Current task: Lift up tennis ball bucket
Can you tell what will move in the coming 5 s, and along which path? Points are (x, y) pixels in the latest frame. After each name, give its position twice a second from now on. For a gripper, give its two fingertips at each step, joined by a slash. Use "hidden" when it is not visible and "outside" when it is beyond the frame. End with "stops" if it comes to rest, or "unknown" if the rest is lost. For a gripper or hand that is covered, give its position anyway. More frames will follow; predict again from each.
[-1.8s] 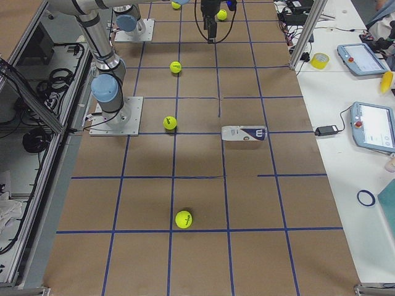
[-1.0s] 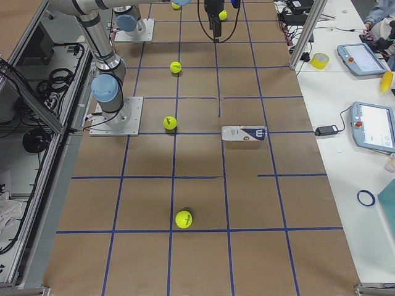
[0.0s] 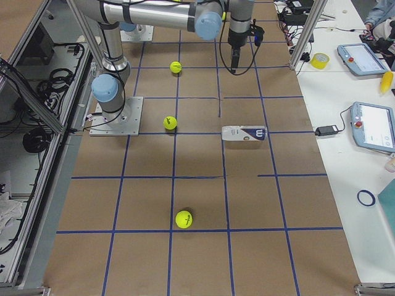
white and blue tennis ball can: (244, 133) (244, 133) (244, 133) (244, 133) (244, 133) (243, 124) (239, 96) (235, 77) (232, 65) (228, 53) (225, 55)
left gripper: (233, 73)/(234, 64) (258, 114)/(258, 104) (269, 137)/(268, 125) (267, 140)/(266, 128) (266, 139)/(265, 128) (264, 128)/(263, 118) (260, 94)/(256, 86) (253, 71)/(246, 65) (243, 56)/(234, 53) (233, 40)/(223, 40) (229, 42)/(217, 42)

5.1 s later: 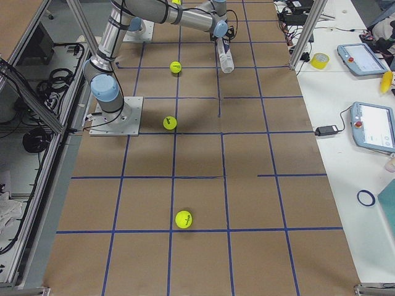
white and blue tennis ball can: (225, 56) (225, 56) (225, 56) (225, 56) (225, 56) (225, 56) (229, 51) (234, 45) (238, 38) (238, 33) (237, 28)
left gripper: (228, 43)/(216, 44) (235, 39)/(220, 38) (237, 37)/(219, 34) (234, 36)/(216, 31) (230, 35)/(215, 29) (224, 36)/(216, 30) (220, 36)/(216, 29) (216, 35)/(214, 28) stops
right gripper: outside outside outside outside outside (217, 37)/(227, 39) (221, 33)/(232, 35) (228, 28)/(238, 30) (233, 23)/(243, 25) (234, 20)/(242, 20) (235, 17)/(242, 15)

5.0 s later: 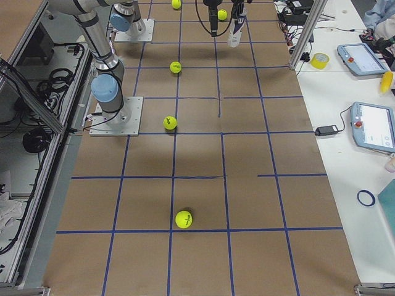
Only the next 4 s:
white and blue tennis ball can: (237, 28) (237, 32) (237, 36) stops
right gripper: (235, 17)/(242, 15) (235, 22)/(242, 19) (234, 26)/(243, 22) (233, 24)/(241, 19) (232, 22)/(240, 16) (231, 20)/(239, 12) outside outside outside

